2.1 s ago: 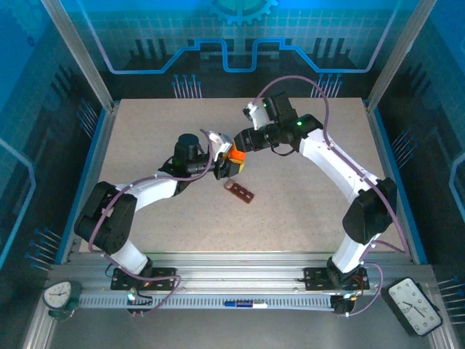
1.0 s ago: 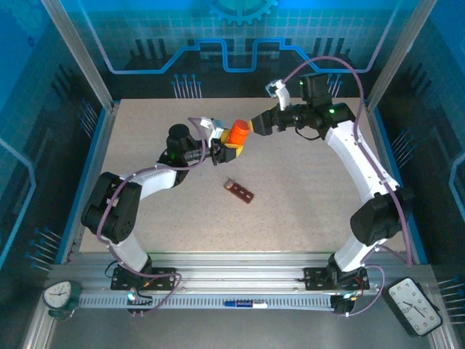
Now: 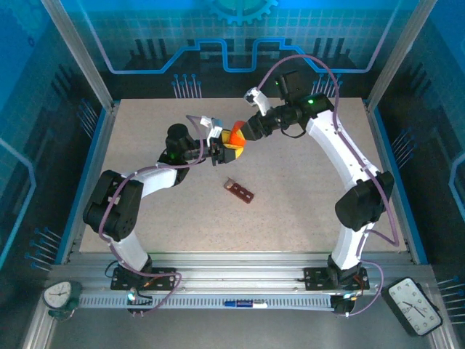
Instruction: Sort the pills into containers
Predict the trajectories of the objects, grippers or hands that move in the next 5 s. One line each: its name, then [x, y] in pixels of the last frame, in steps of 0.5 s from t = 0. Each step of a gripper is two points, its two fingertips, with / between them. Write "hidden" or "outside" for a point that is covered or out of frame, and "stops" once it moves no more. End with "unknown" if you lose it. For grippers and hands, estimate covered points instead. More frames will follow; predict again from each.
orange pill bottle: [238, 135] [235, 135] [235, 137] [238, 138] [239, 139] [239, 139] [239, 139] [243, 139] [264, 145] [284, 151] [287, 153]
robot's left gripper: [239, 139]/[242, 149] [234, 142]/[239, 150] [237, 142]/[242, 150] [240, 143]/[243, 152] [240, 143]/[243, 152] [240, 143]/[243, 153] [240, 146]/[243, 154] [236, 138]/[244, 155] [227, 140]/[239, 157] [214, 138]/[232, 151] [209, 138]/[228, 149]
robot's right gripper: [239, 134]/[245, 128] [235, 137]/[244, 136] [234, 134]/[249, 130] [239, 132]/[252, 124] [238, 136]/[248, 130] [238, 137]/[244, 132] [237, 137]/[245, 136] [240, 134]/[249, 132] [266, 132]/[276, 132] [283, 145]/[294, 144] [285, 148]/[296, 148]

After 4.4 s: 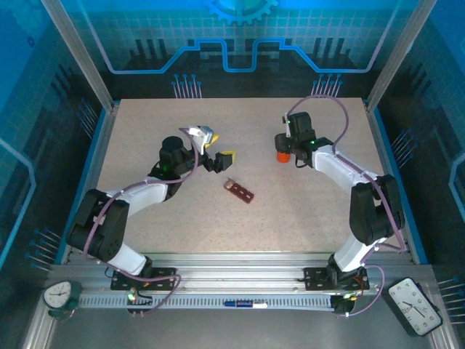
robot's left gripper: [217, 137]/[233, 152] [210, 139]/[229, 150] [206, 139]/[226, 148] [204, 135]/[225, 143] [214, 144]/[223, 147] [223, 156]/[223, 156] [234, 165]/[234, 165] [233, 175]/[233, 175] [230, 180]/[230, 180] [228, 185]/[228, 185] [227, 187]/[227, 187]
robot's right gripper: [280, 141]/[292, 139] [285, 148]/[296, 148] [285, 150]/[303, 151] [269, 141]/[287, 140] [244, 180]/[259, 176] [245, 192]/[260, 188] stops

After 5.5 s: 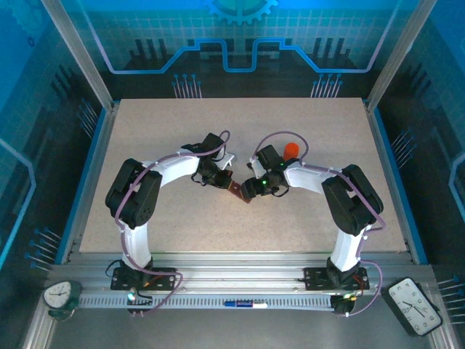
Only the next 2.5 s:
robot's left gripper: [227, 186]/[228, 186] [223, 153]/[234, 156] [174, 128]/[197, 131] [154, 149]/[179, 152] [154, 166]/[178, 169] [154, 160]/[178, 161]
robot's right gripper: [245, 194]/[258, 191] [246, 159]/[262, 157] [301, 124]/[325, 129] [316, 150]/[341, 155] [301, 168]/[326, 166] [304, 165]/[328, 163]

